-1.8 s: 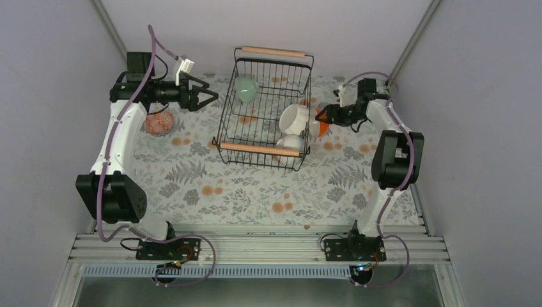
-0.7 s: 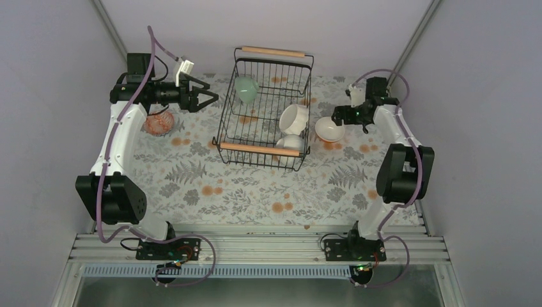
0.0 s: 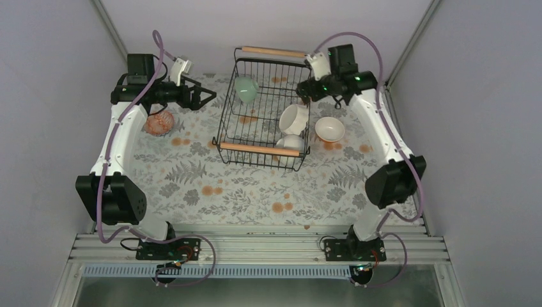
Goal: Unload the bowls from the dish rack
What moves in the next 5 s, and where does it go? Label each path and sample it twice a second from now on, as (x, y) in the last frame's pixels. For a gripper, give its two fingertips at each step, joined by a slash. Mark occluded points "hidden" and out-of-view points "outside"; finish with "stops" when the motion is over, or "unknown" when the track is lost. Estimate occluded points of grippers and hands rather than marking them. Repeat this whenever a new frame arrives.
green bowl: (246, 89) (246, 89) (246, 89) (246, 89) (246, 89) (246, 89) (247, 87) (247, 87) (252, 83) (267, 69) (289, 64)
robot's left gripper: (200, 85)/(215, 94) (196, 85)/(214, 94) (211, 98)/(227, 105) (218, 104)/(232, 110) (222, 108)/(235, 113) (224, 111)/(237, 116) (228, 114)/(240, 118) (229, 114)/(240, 118) (228, 113)/(240, 118) (227, 95)/(239, 104) (199, 77)/(218, 91)
robot's right gripper: (297, 91)/(319, 81) (264, 95)/(283, 82) (249, 89)/(269, 75) (244, 93)/(264, 80) (241, 96)/(261, 83) (237, 100)/(256, 87) (241, 100)/(259, 87) (243, 96)/(256, 87) (246, 95)/(259, 86) (261, 82)/(276, 74) (268, 73)/(285, 66)

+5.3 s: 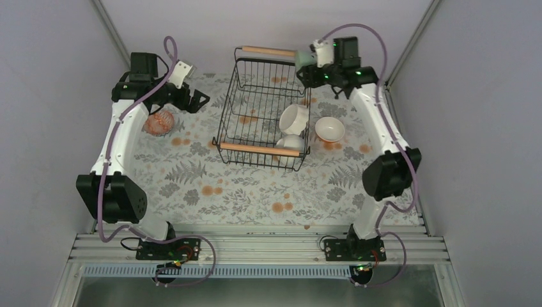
green bowl: (305, 63) (325, 84) (337, 105) (332, 119) (327, 123) (328, 123) (328, 123) (326, 126) stops
robot's left gripper: (188, 87)/(209, 99) (189, 91)/(209, 102) (188, 93)/(209, 104) (189, 93)/(209, 104) (189, 94)/(209, 105) (191, 96)/(211, 106) (192, 97)/(211, 107) (192, 97)/(212, 108) (193, 97)/(212, 108) (192, 97)/(211, 107) (161, 89)/(185, 100)
robot's right gripper: (297, 74)/(313, 69) (323, 91)/(340, 88) (333, 114)/(349, 113) (327, 124)/(340, 125) (325, 123)/(337, 124) (327, 124)/(339, 124) (326, 124)/(340, 125) (324, 124)/(340, 126) (328, 116)/(347, 116) (331, 113)/(353, 110) (319, 105)/(341, 96)

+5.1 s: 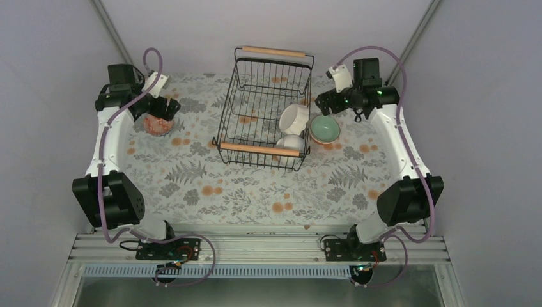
white scalloped bowl: (294, 120) (294, 120) (294, 120) (294, 120) (294, 120) (292, 121) (284, 127) (277, 129) (272, 130) (276, 132) (282, 134)
black wire dish rack: (264, 111) (264, 111) (264, 111) (264, 111) (264, 111) (263, 113) (256, 117) (253, 120) stops
plain white round bowl: (289, 147) (289, 147) (289, 147) (289, 147) (289, 147) (287, 149) (280, 155) (276, 157) stops
robot's left gripper: (156, 95)/(180, 107) (152, 113)/(174, 125) (154, 113)/(177, 124) (185, 107)/(204, 121) (204, 109)/(221, 123) (213, 114)/(229, 127) stops
robot's right gripper: (316, 102)/(338, 93) (287, 105)/(308, 91) (283, 114)/(303, 100) (283, 118)/(303, 104) (284, 120)/(303, 105) (280, 121)/(298, 107) (273, 125)/(290, 113) (260, 125)/(276, 113) (256, 126)/(271, 114) (259, 127)/(275, 114) (261, 131)/(277, 119)

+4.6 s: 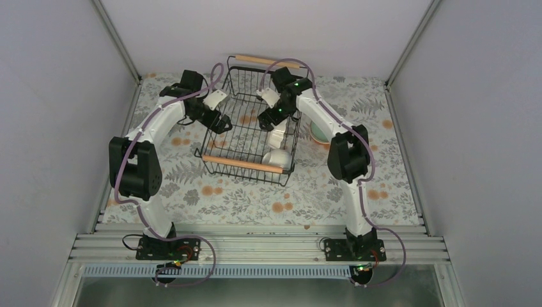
robot's right gripper: (260, 128)/(276, 116) (259, 129)/(276, 116) (272, 117)/(291, 101) (285, 116)/(303, 104) (273, 124)/(289, 110) (284, 134)/(298, 113) (291, 138)/(300, 119) (284, 134)/(292, 115) (288, 138)/(290, 123) stops

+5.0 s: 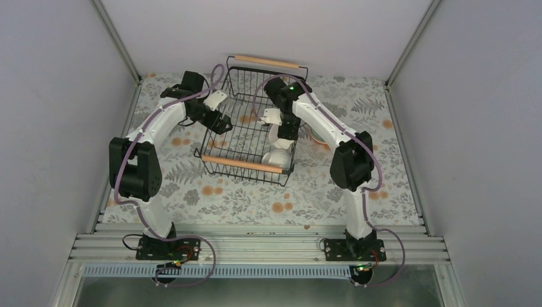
white scalloped bowl: (282, 133) (280, 132) (276, 129) (275, 127) (279, 127) (281, 126) (282, 126) (282, 126) (281, 122) (279, 115) (277, 100)
robot's left gripper: (214, 117)/(232, 128) (214, 116)/(232, 128) (214, 117)/(232, 129) (216, 117)/(233, 129) (218, 118)/(235, 130) (218, 117)/(235, 130) (215, 114)/(233, 128) (214, 112)/(233, 126) (214, 111)/(233, 124) (211, 99)/(230, 116) (203, 93)/(224, 111)
robot's right gripper: (288, 140)/(292, 122) (285, 137)/(288, 119) (273, 131)/(277, 113) (259, 126)/(264, 109) (262, 136)/(267, 120) (261, 125)/(268, 107) (265, 129)/(271, 116) (267, 145)/(273, 133) (272, 138)/(273, 137) (270, 129)/(270, 128) (268, 117)/(268, 116)

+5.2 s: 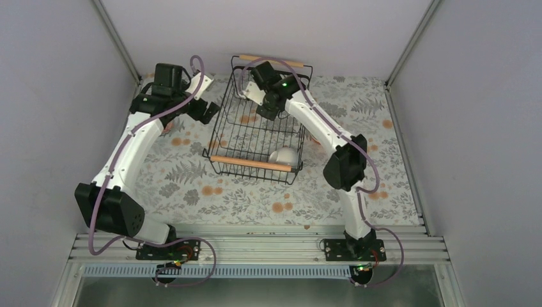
white scalloped bowl: (276, 87) (274, 79) (297, 71) (330, 103) (360, 137) (363, 146) (364, 151) stops
robot's left gripper: (196, 91)/(218, 109) (171, 94)/(196, 107) (152, 102)/(177, 113) (146, 109)/(171, 119) (145, 113)/(170, 123) (145, 111)/(170, 121) (142, 110)/(168, 119) (139, 115)/(165, 125) (140, 118)/(166, 128) (147, 115)/(173, 125) (145, 124)/(169, 134)
robot's right gripper: (267, 107)/(268, 106) (265, 99)/(266, 98) (284, 93)/(284, 92) (342, 112)/(342, 112) (348, 152)/(348, 152) (350, 160)/(351, 159) (350, 160)/(351, 159) (346, 158)/(354, 152) (343, 120)/(355, 112) (290, 125)/(298, 114) (282, 126)/(289, 116)

